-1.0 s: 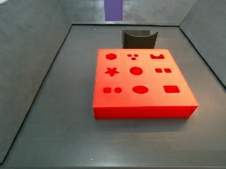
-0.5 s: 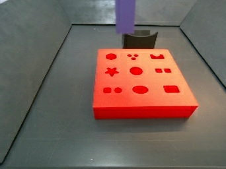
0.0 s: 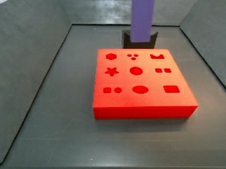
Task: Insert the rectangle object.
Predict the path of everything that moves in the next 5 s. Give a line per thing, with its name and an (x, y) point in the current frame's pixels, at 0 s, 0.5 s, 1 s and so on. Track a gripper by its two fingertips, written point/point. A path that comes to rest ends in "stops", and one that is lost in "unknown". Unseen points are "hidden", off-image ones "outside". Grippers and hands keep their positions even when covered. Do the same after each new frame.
purple rectangular block: (142, 18) (154, 21) (157, 29) (164, 44) (176, 54) (182, 58) (182, 64) (189, 64) (181, 68) (178, 72) (176, 77)
white two-finger gripper: outside outside (146, 23)/(172, 22) (154, 38)/(180, 36) (167, 50)/(191, 47) (173, 54)/(196, 52) (174, 61)/(196, 59) (181, 60)/(203, 58) (174, 64)/(195, 63) (171, 69)/(191, 68) (169, 73)/(188, 72)

